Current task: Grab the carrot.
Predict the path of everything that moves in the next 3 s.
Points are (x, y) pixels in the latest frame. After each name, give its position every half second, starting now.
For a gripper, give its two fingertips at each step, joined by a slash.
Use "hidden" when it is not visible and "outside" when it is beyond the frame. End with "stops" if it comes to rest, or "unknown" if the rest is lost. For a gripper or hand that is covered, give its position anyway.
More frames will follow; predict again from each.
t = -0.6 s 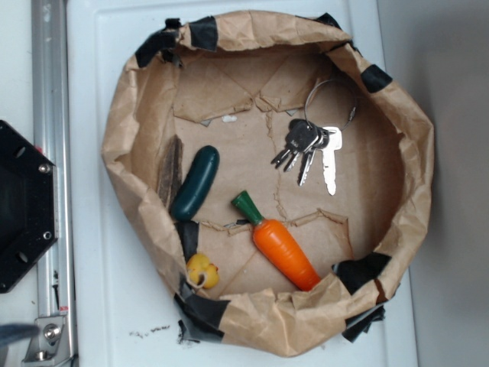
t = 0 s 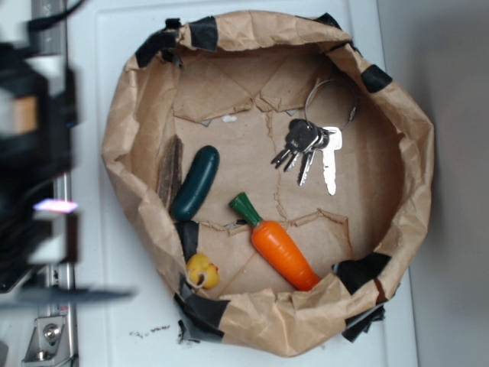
orange toy carrot: (277, 246) (277, 246) (281, 252) (284, 259) (278, 254) (286, 211) (307, 148)
robot's right gripper: (59, 131)/(57, 244) (270, 135)/(269, 220) (299, 205)/(275, 274) (283, 255)/(248, 313) (276, 249)/(255, 294) (268, 184)/(258, 241) (266, 142)/(273, 208)

